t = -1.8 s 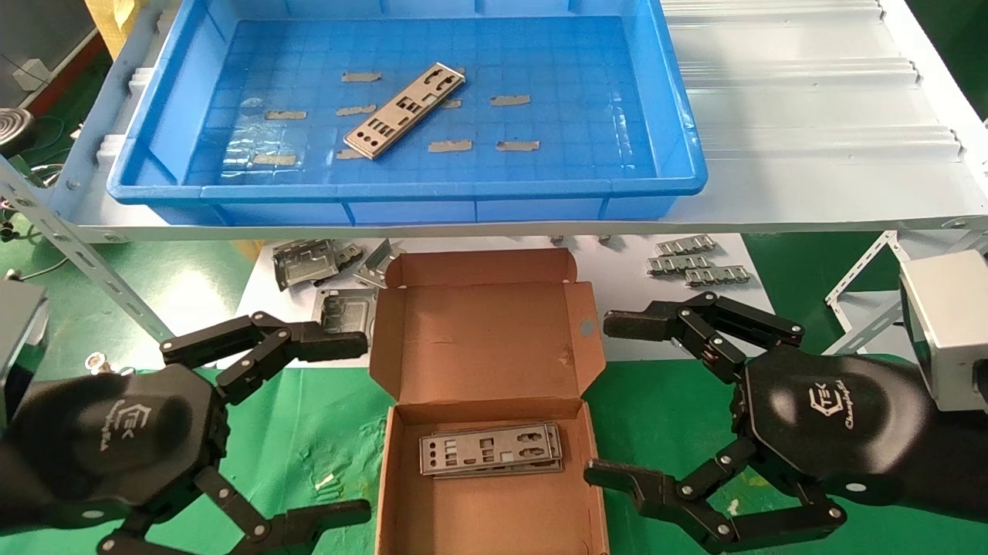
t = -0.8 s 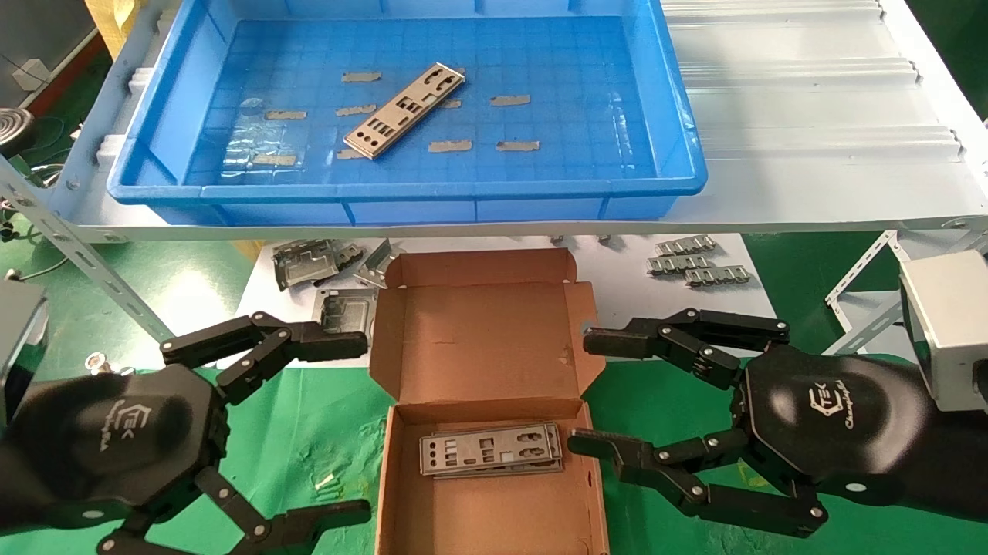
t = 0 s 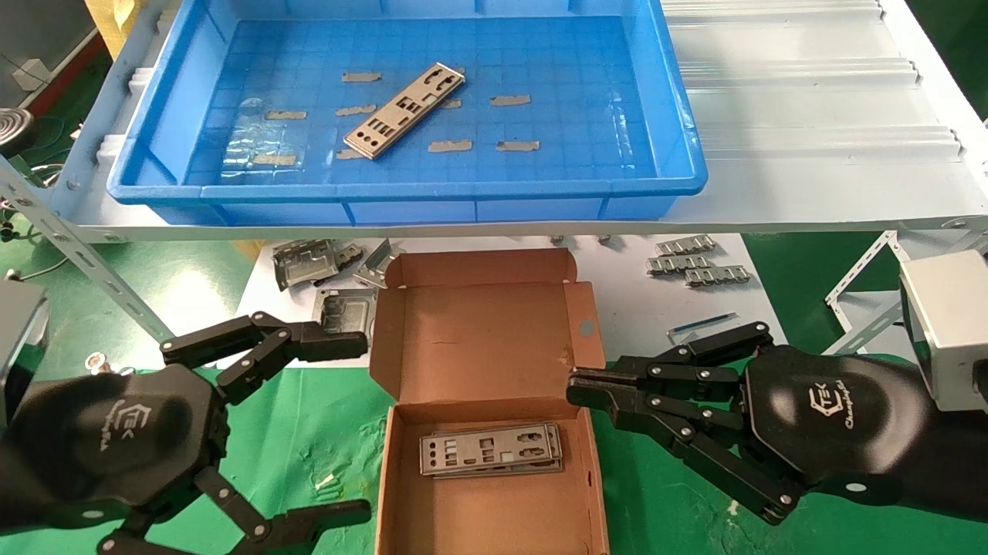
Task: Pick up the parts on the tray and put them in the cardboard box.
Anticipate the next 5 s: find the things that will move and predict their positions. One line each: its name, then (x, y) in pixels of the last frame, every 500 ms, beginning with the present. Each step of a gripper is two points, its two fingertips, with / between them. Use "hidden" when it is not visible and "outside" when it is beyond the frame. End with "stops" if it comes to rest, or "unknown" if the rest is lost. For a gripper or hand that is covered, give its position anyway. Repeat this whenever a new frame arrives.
perforated metal I/O plate: (404, 111) (404, 111) (404, 111) (404, 111) (404, 111) (404, 111) (404, 111) (404, 111) (398, 106) (395, 86) (397, 63)
robot's left gripper: (357, 495)/(357, 361) (380, 352)/(366, 235) (459, 87)/(420, 28) (472, 99)/(430, 58) (458, 86)/(411, 48) (453, 87)/(405, 55) (455, 101)/(408, 70) (453, 103)/(413, 75) (440, 89)/(416, 73) (434, 63)/(415, 50) (438, 39)/(419, 26)
robot's right gripper: (567, 398)/(569, 378) (567, 392)/(568, 384) (567, 392)/(568, 384) (567, 392)/(568, 384) (567, 397)/(569, 379) (570, 422)/(576, 358) (584, 458)/(592, 333) (592, 473)/(601, 325) stops

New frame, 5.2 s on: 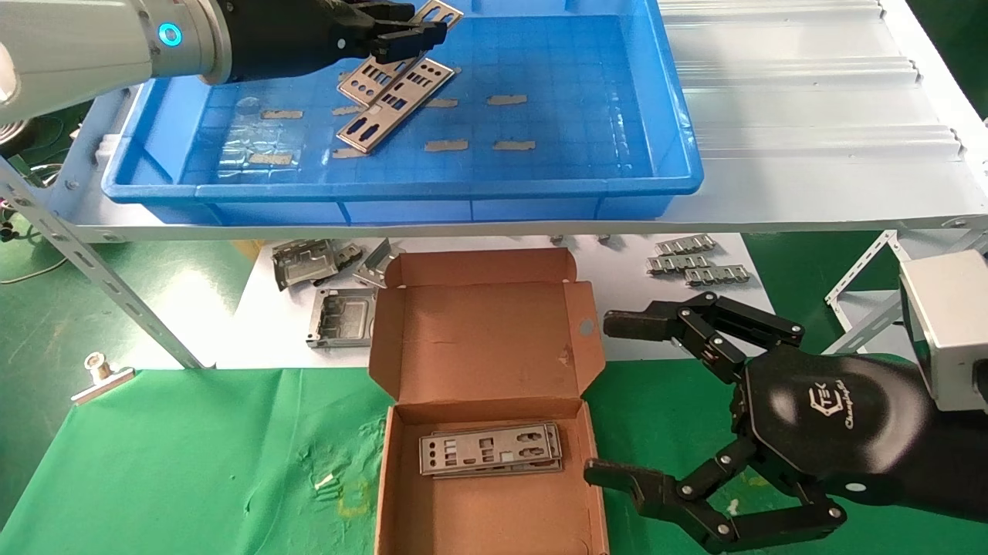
perforated metal I/O plate: (400, 54) (429, 100) (432, 313) (476, 449) (488, 450) stops
robot's left gripper: (447, 28)/(428, 14) (475, 83)/(462, 61) (474, 302)/(473, 269) (503, 442)/(505, 412) (519, 457)/(519, 427) (522, 462)/(521, 417) (519, 468)/(514, 395) (509, 459)/(501, 378) (477, 434)/(466, 350) (430, 427)/(418, 333) (381, 456)/(375, 341)

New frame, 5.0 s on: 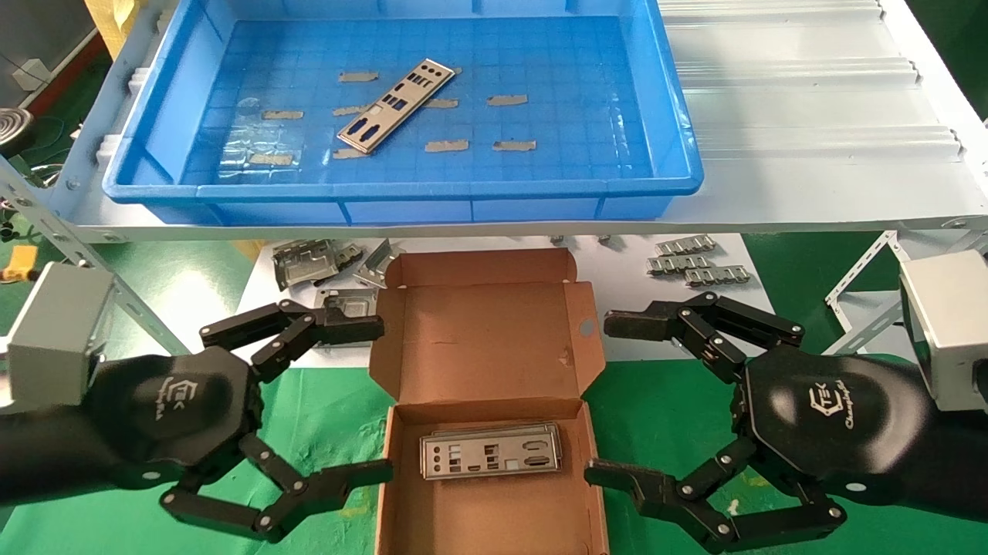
robot's left gripper: (381, 456)/(375, 341) (353, 505)/(354, 366) (355, 499)/(355, 363) stops

